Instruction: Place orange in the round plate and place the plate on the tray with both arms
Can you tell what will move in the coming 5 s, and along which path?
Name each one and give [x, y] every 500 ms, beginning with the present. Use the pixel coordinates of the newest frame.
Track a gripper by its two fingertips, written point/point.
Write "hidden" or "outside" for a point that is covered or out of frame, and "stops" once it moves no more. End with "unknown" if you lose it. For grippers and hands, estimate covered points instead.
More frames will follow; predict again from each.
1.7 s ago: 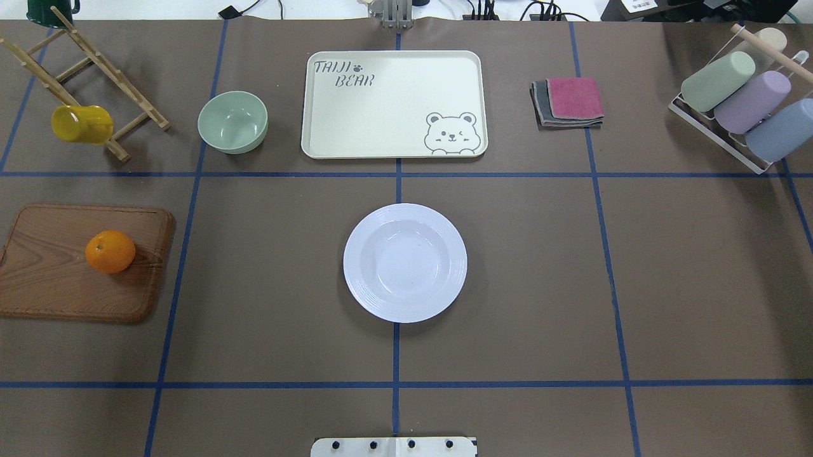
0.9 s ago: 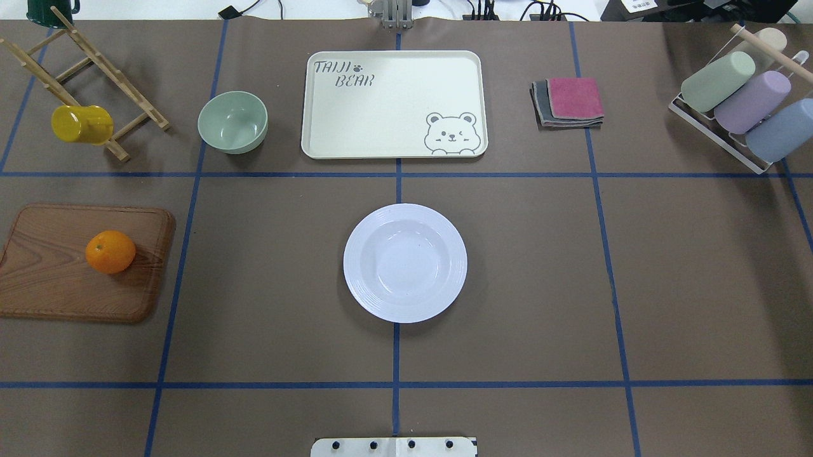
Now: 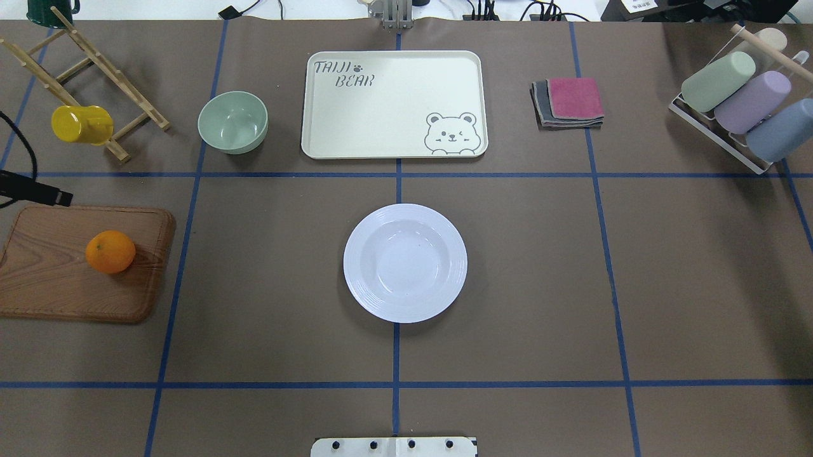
orange: [110, 251] [110, 251] [110, 251] [122, 248] [173, 237] [285, 233] [379, 248] [398, 257] stops
robot's left gripper: [18, 184]/[61, 198] [82, 225]/[124, 239] [86, 238]/[128, 252] [100, 243]/[134, 256] [148, 224]/[185, 236] [278, 226]/[321, 231] [366, 244]/[406, 245] [376, 255]/[422, 258] [344, 215]/[392, 221] [175, 120]/[222, 139] outside
robot's right gripper: outside outside outside outside outside outside [758, 162]/[801, 176] [687, 154]/[728, 176] [630, 161]/[668, 191] [559, 187]/[589, 224] [509, 232]/[531, 270]

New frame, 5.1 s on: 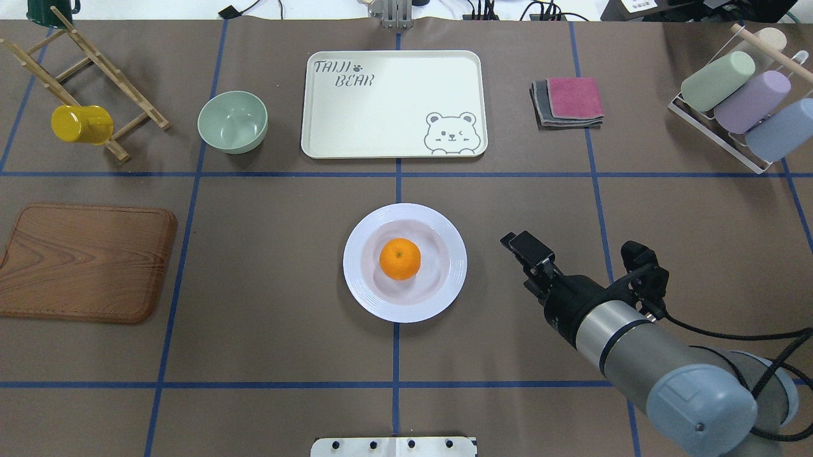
orange: [400, 259] [400, 259] [400, 259] [400, 259] [397, 256] [392, 229] [391, 178] [401, 120] [386, 75] stops
white round plate: [405, 263] [405, 263] [405, 263] [405, 263] [402, 258] [398, 240] [399, 194] [406, 135] [388, 87] stops
robot's right gripper: [504, 238]/[525, 276] [468, 252]/[484, 289] [456, 262]/[472, 297] [442, 272]/[458, 303] [427, 279]/[436, 299] [426, 267]/[428, 272] [428, 218]/[429, 220] [432, 158]/[433, 160] [404, 109]/[405, 111] [401, 106]/[401, 108] [398, 111]/[402, 124]

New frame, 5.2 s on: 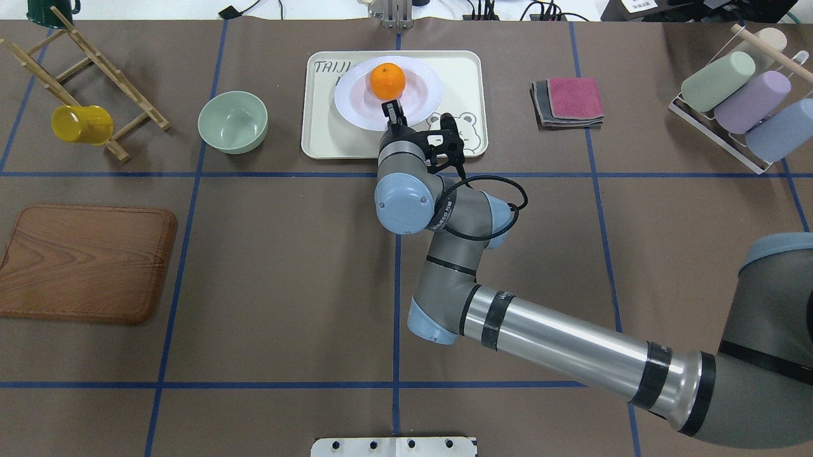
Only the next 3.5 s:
robot's right gripper: [398, 120]/[414, 145] [459, 126]/[503, 151] [606, 99]/[660, 106] outside outside outside stops

